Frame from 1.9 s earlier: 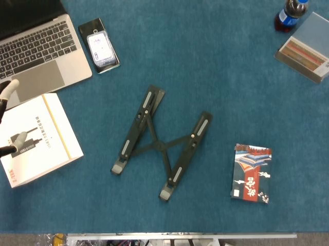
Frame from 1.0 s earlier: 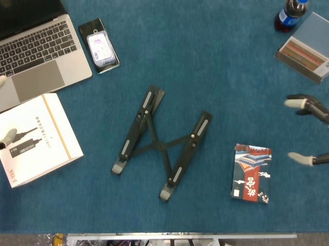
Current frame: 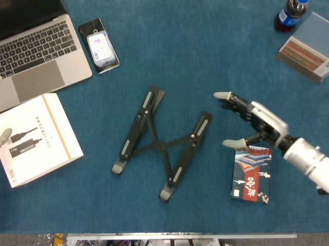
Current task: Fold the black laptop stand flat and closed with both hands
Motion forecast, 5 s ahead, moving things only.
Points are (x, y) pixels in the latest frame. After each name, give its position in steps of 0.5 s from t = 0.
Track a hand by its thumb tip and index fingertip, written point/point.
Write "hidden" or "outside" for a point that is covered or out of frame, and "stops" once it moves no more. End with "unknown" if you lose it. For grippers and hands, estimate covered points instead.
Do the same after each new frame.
black folding laptop stand: (161, 143) (160, 143) (155, 148) (149, 151) (148, 153) (147, 154) stops
left robot hand: (11, 129)/(1, 77) (9, 130)/(0, 78) (16, 130)/(6, 79) (36, 133)/(32, 80) (45, 137)/(45, 85) (56, 139)/(60, 87) (79, 142)/(92, 90) (97, 140)/(117, 96) (105, 140)/(128, 101) (108, 138)/(133, 106) (109, 131)/(133, 105)
right robot hand: (223, 142)/(214, 95) (202, 148)/(189, 101) (202, 163)/(182, 113) (195, 174)/(171, 122) (192, 188)/(164, 135) (190, 202)/(157, 148) (188, 207)/(154, 153) (185, 212)/(150, 159) (185, 212)/(150, 160) (185, 210)/(150, 159) (182, 210)/(148, 160)

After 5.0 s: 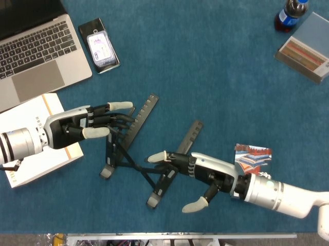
left robot hand: (109, 131)/(133, 105) (113, 130)/(134, 107) (104, 127)/(126, 109) (97, 126)/(119, 111) (94, 127)/(115, 112) (93, 126)/(114, 111) (91, 127)/(114, 111) (92, 131)/(116, 117) (91, 132)/(117, 119) (91, 130)/(115, 117) (88, 128)/(113, 115)
right robot hand: (182, 210)/(148, 160) (182, 208)/(148, 158) (184, 208)/(149, 158) (185, 208)/(151, 157) (188, 208)/(154, 158) (189, 209)/(155, 158) (187, 209)/(154, 159) (188, 206)/(156, 157) (194, 203)/(162, 153) (196, 204)/(165, 155) (192, 210)/(160, 163)

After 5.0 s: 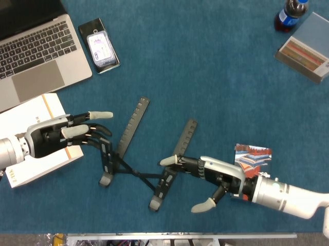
left robot hand: (88, 128)/(113, 115) (89, 127)/(113, 113) (88, 125)/(112, 112) (88, 122)/(111, 110) (86, 121)/(109, 108) (86, 118)/(107, 105) (94, 113)/(114, 102) (108, 120)/(129, 112) (103, 120)/(126, 115) (94, 120)/(118, 115) (89, 120)/(113, 113)
right robot hand: (192, 210)/(160, 163) (193, 216)/(161, 171) (196, 212)/(166, 166) (204, 207)/(176, 162) (207, 206)/(179, 160) (209, 204)/(182, 158) (215, 202)/(189, 155) (222, 200)/(195, 153) (223, 197)/(198, 150) (211, 202)/(186, 156) (195, 206)/(172, 161)

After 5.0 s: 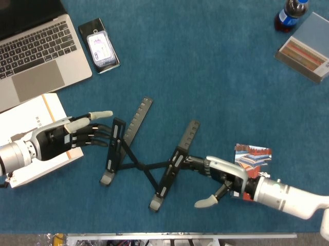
left robot hand: (89, 120)/(113, 113) (85, 118)/(108, 110) (83, 116)/(106, 109) (83, 116)/(106, 109) (85, 116)/(108, 108) (85, 103)/(107, 91) (78, 97)/(102, 84) (72, 97)/(99, 83) (67, 98)/(95, 83) (68, 99)/(96, 84) (73, 102)/(99, 86)
right robot hand: (195, 206)/(172, 161) (189, 213)/(161, 169) (186, 220)/(157, 177) (185, 225)/(155, 183) (188, 224)/(157, 182) (203, 199)/(177, 152) (212, 195)/(186, 145) (192, 199)/(170, 146) (173, 189)/(156, 143) (177, 176)/(163, 134) (199, 165)/(187, 121)

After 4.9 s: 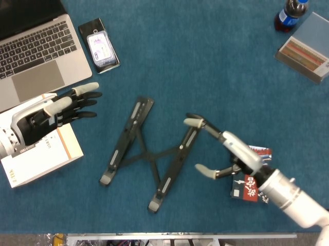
black folding laptop stand: (150, 154) (150, 154) (150, 154) (150, 154) (150, 154) (150, 154) (150, 154) (147, 152) (140, 148) stops
left robot hand: (71, 100)/(99, 85) (79, 111)/(101, 92) (86, 145)/(105, 113) (93, 150)/(106, 117) (91, 148)/(102, 115) (87, 145)/(97, 111) (85, 143)/(94, 108) (84, 145)/(94, 108) (80, 144)/(89, 109) (70, 150)/(89, 116) (81, 157)/(110, 121)
right robot hand: (196, 166)/(184, 121) (213, 162)/(199, 118) (226, 169)/(205, 125) (229, 166)/(202, 124) (218, 158)/(191, 118) (210, 148)/(183, 110) (203, 138)/(177, 100) (193, 127)/(168, 90) (182, 116)/(160, 75) (198, 102)/(181, 52) (217, 97)/(205, 41)

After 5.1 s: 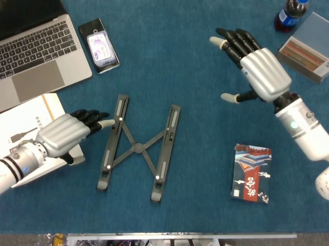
black folding laptop stand: (139, 148) (139, 148) (139, 148) (139, 148) (141, 149) (150, 149) stops
left robot hand: (84, 158)/(115, 122) (98, 160)/(129, 127) (99, 155)/(129, 122) (97, 155)/(126, 122) (104, 159)/(132, 125) (114, 163)/(140, 127) (111, 159)/(136, 122) (113, 157)/(137, 121) (116, 160)/(140, 123) stops
right robot hand: (221, 96)/(210, 39) (231, 100)/(223, 43) (234, 103)/(225, 46) (234, 104)/(225, 47) (235, 104)/(227, 47) (229, 110)/(216, 55) (219, 128)/(198, 79) (209, 142)/(182, 99) (201, 151)/(169, 113) (194, 155)/(162, 119) (188, 154)/(157, 119)

